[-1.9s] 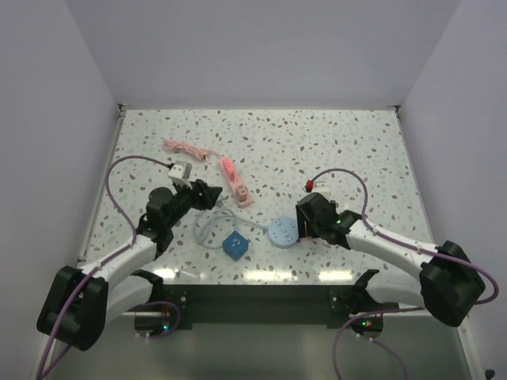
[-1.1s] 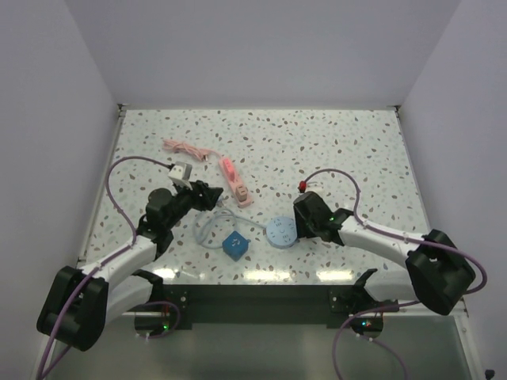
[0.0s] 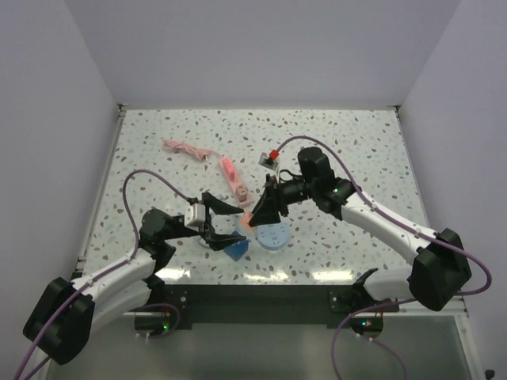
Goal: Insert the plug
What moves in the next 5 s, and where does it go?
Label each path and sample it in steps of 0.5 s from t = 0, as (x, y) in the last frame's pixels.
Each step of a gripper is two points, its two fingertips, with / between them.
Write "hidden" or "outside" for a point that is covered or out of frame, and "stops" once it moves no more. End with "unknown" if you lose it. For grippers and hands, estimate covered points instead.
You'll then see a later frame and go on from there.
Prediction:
small pink plug: (247, 221) (248, 226) (251, 231) (251, 234) (266, 240) (311, 269) (316, 272) (316, 272) (316, 272) (316, 269) (288, 237)
robot's left gripper: (243, 211)/(245, 236) (251, 216)/(251, 239) (255, 228)/(254, 238) (255, 232)/(253, 242) (258, 237)/(257, 243) (264, 228)/(264, 228) (288, 238)/(292, 257) (310, 248)/(319, 266) (314, 259)/(325, 277) (317, 270)/(320, 277) (285, 235)/(289, 242)
robot's right gripper: (250, 222)/(251, 216) (251, 227)/(249, 220) (254, 233)/(251, 228) (256, 237)/(251, 230) (261, 216)/(270, 199) (276, 220)/(293, 205) (296, 209)/(321, 202) (301, 204)/(327, 198) (301, 204)/(327, 198) (301, 202)/(328, 196) (289, 209)/(313, 198)

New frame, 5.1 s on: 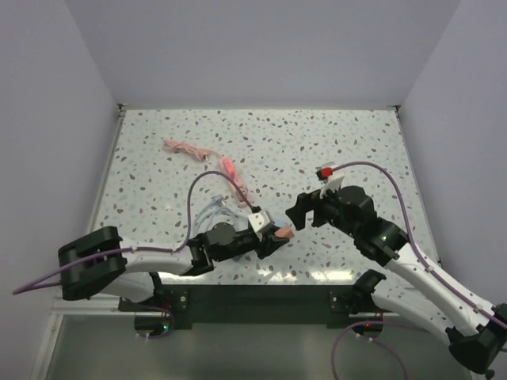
small pink plug: (284, 233) (276, 229) (273, 223) (276, 221) (281, 215) (285, 214) hidden hidden hidden hidden hidden
robot's left gripper: (285, 231)/(289, 238) (279, 225)/(283, 233) (277, 221)/(282, 229) (276, 220)/(281, 228) (265, 219)/(278, 240) (235, 211)/(253, 225) (228, 211)/(247, 222) stops
robot's right gripper: (286, 211)/(310, 200) (274, 222)/(293, 211) (270, 227)/(281, 220) (269, 226)/(277, 221) (277, 212)/(286, 209) (279, 217)/(290, 211) (276, 227)/(287, 220) (274, 234)/(285, 227) (270, 233)/(281, 226) stops

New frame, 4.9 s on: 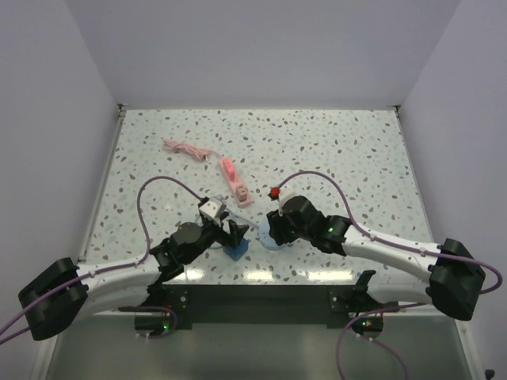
round light-blue power socket: (274, 234) (275, 234) (275, 234) (274, 234) (275, 236) (276, 237) hidden hidden hidden (273, 224) (277, 225)
robot's right gripper: (271, 233)/(282, 225) (273, 234)/(285, 227) (273, 235)/(284, 228) (270, 235)/(281, 228) (273, 239)/(284, 232) (272, 240)/(283, 233) (268, 243)/(280, 238) (265, 245)/(278, 240) (263, 243)/(276, 239) (267, 226)/(280, 223) (272, 231)/(296, 223)

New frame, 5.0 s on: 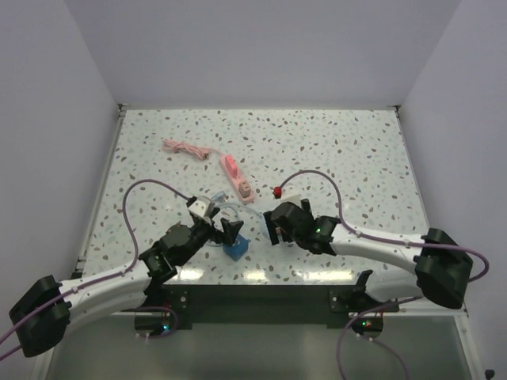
blue cube adapter: (235, 245) (235, 245) (235, 245) hidden (247, 203) (252, 200) (248, 200) (247, 205) (248, 206) (250, 202) (240, 193)
robot's left gripper: (220, 208)/(242, 220) (206, 204)/(230, 210) (197, 204)/(222, 208) (195, 207)/(220, 210) (191, 199)/(217, 204) (218, 193)/(240, 216) (232, 197)/(250, 226) (237, 195)/(254, 225) (248, 196)/(259, 218) (251, 196)/(263, 216) (232, 187)/(248, 201)
robot's right gripper: (273, 231)/(297, 222) (250, 250)/(269, 232) (229, 253)/(247, 234) (229, 254)/(240, 240) (236, 227)/(249, 216) (250, 203)/(263, 195) (249, 203)/(257, 199) (249, 206)/(253, 203) (253, 210)/(255, 207) (258, 214)/(266, 208) (275, 212)/(292, 206)

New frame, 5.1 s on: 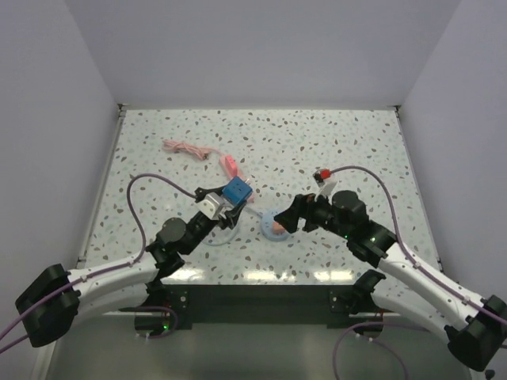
blue cube adapter: (237, 192) (233, 192) (229, 190) (227, 188) (226, 187) (225, 187) (224, 186) (224, 188) (224, 187) (223, 188) (227, 192)
round light-blue power socket: (277, 225) (277, 225) (274, 227) (268, 231) (262, 236) (261, 238) hidden (264, 235) hidden hidden (270, 219)
robot's left gripper: (229, 186)/(246, 200) (224, 187)/(241, 199) (220, 186)/(238, 197) (216, 184)/(235, 194) (216, 183)/(234, 194) (216, 183)/(235, 194) (215, 183)/(233, 193) (216, 184)/(234, 195) (216, 184)/(234, 195) (215, 185)/(233, 196) (218, 188)/(235, 199)
robot's right gripper: (275, 217)/(293, 211) (275, 227)/(298, 220) (269, 227)/(286, 220) (267, 224)/(278, 218) (260, 239)/(268, 229) (258, 245)/(275, 226) (250, 248)/(273, 238) (252, 244)/(271, 241) (255, 234)/(271, 233) (256, 224)/(269, 223) (265, 220)/(280, 218)

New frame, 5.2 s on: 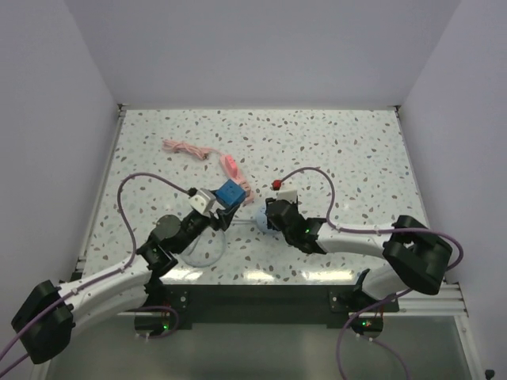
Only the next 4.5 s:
blue cube adapter: (230, 194) (233, 197) (236, 199) (238, 202) (241, 205) (245, 203) (249, 207) (256, 216) (261, 219) hidden
robot's left gripper: (223, 190)/(239, 203) (229, 197)/(243, 210) (228, 194)/(243, 208) (230, 195)/(244, 209) (233, 200)/(247, 214) (238, 201)/(250, 216) (238, 197)/(251, 212) (250, 209)/(260, 227) stops
robot's right gripper: (270, 213)/(282, 210) (267, 212)/(281, 209) (269, 211)/(281, 210) (267, 210)/(278, 208) (260, 208)/(270, 202) (265, 220)/(273, 212) (270, 211)/(292, 196) (258, 209)/(280, 195) (250, 219)/(269, 206) (251, 221)/(263, 213)

